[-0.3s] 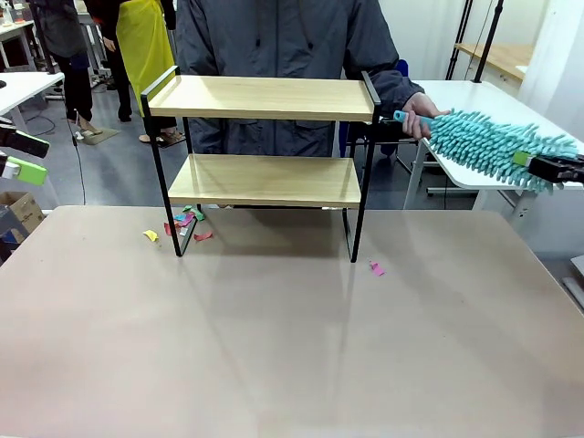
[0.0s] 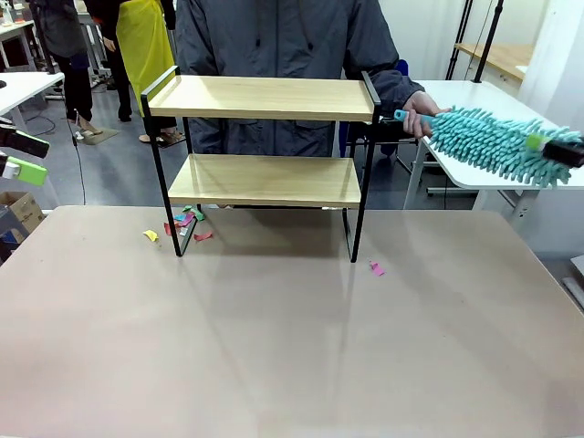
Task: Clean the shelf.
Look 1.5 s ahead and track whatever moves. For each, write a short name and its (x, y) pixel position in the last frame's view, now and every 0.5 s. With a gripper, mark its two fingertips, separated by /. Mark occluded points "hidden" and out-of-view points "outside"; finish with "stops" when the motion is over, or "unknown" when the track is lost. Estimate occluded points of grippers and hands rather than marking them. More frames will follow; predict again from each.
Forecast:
robot's right gripper: (556, 130)/(535, 131) outside outside outside

